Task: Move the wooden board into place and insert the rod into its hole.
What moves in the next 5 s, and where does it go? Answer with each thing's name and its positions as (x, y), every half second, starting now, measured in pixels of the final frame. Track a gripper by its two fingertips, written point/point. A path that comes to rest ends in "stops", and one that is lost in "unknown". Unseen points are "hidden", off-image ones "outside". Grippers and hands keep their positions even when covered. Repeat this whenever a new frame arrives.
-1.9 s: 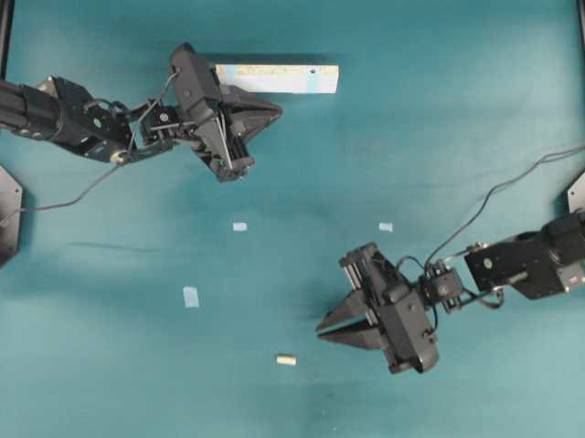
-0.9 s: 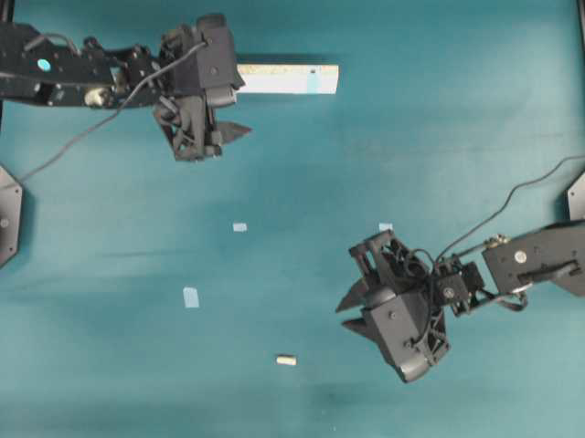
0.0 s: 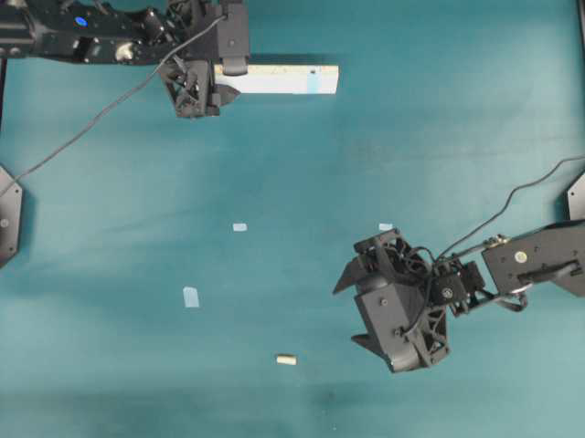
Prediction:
white wooden board with hole: (258, 78) (258, 76) (268, 78) (282, 100) (297, 146) (312, 193) (320, 220) stops
robot's left gripper: (232, 42)/(236, 97) (237, 47)/(242, 99) (246, 67)/(247, 83) (267, 89)/(269, 107) (295, 172)/(296, 189) (297, 213)/(298, 230) (296, 215)/(297, 232) (296, 214)/(296, 232) (295, 209)/(296, 238) (294, 203)/(295, 233) (287, 205)/(288, 234)
robot's right gripper: (351, 352)/(331, 291) (355, 350)/(335, 289) (358, 347)/(339, 287) (358, 347)/(339, 287) (362, 344)/(343, 284) (363, 344)/(343, 284) (362, 344)/(343, 284) (362, 344)/(343, 284) (362, 344)/(342, 283) (315, 355)/(315, 291) (277, 368)/(285, 307)

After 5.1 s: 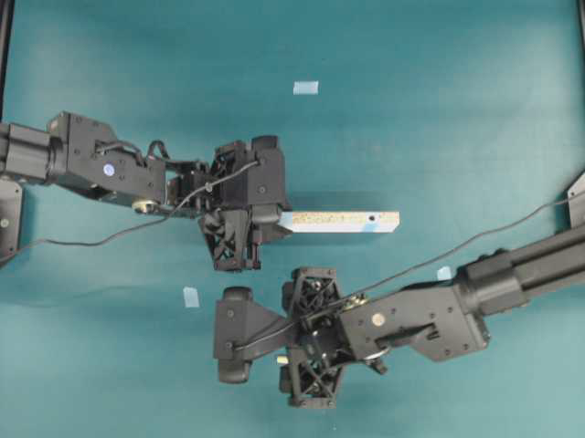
robot's right gripper: (273, 372)/(282, 312) (260, 376)/(268, 324) (260, 370)/(267, 333) (261, 372)/(269, 335) (264, 372)/(270, 346) (265, 376)/(271, 350) (263, 374)/(269, 348) (261, 374)/(267, 348) (262, 361)/(263, 354) (257, 352)/(258, 345) (265, 356)/(266, 348)

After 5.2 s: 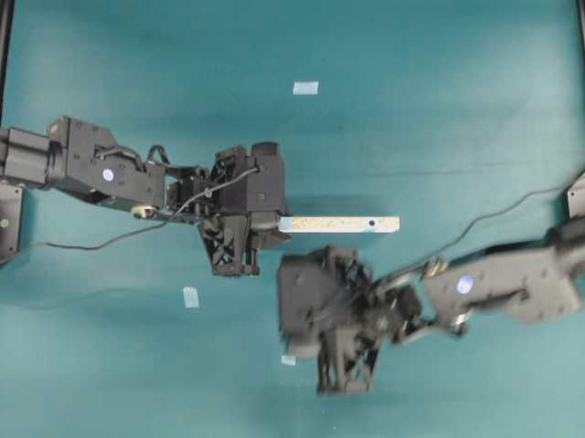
short wooden rod: hidden hidden (354, 212) (361, 202) (374, 189) (370, 198) (368, 205) (364, 211) (364, 215) (366, 219) (363, 221)
robot's left gripper: (285, 210)/(285, 239) (285, 215)/(284, 244) (284, 216)/(283, 245) (283, 201)/(284, 230) (281, 204)/(281, 233) (279, 206)/(280, 234) (277, 211)/(277, 230) (283, 219)/(283, 237) (277, 222)/(277, 240) stops
robot's right gripper: (274, 345)/(274, 336) (313, 287)/(313, 279) (352, 226)/(351, 218) (362, 203)/(361, 196) (381, 191)/(381, 184) (373, 204)/(372, 197) (372, 209)/(371, 202) (368, 214)/(367, 207) (365, 213)/(364, 206) (370, 222)/(369, 215) (367, 225)/(366, 218)

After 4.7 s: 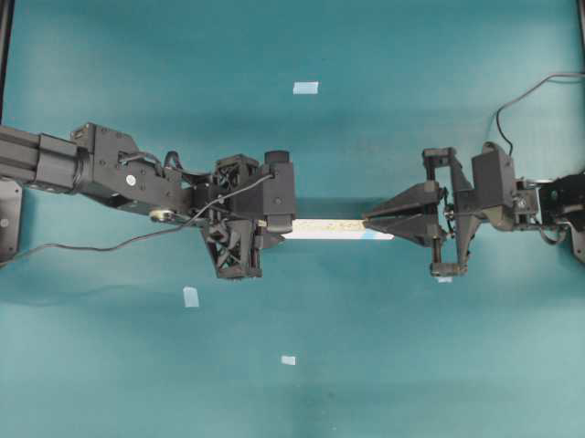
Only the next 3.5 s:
robot's right gripper: (370, 223)/(369, 216) (367, 225)/(366, 218) (370, 229)/(370, 223) (373, 232)/(373, 226) (375, 234)/(375, 227) (385, 235)/(385, 229) (389, 235)/(389, 229) (384, 250)/(384, 219)

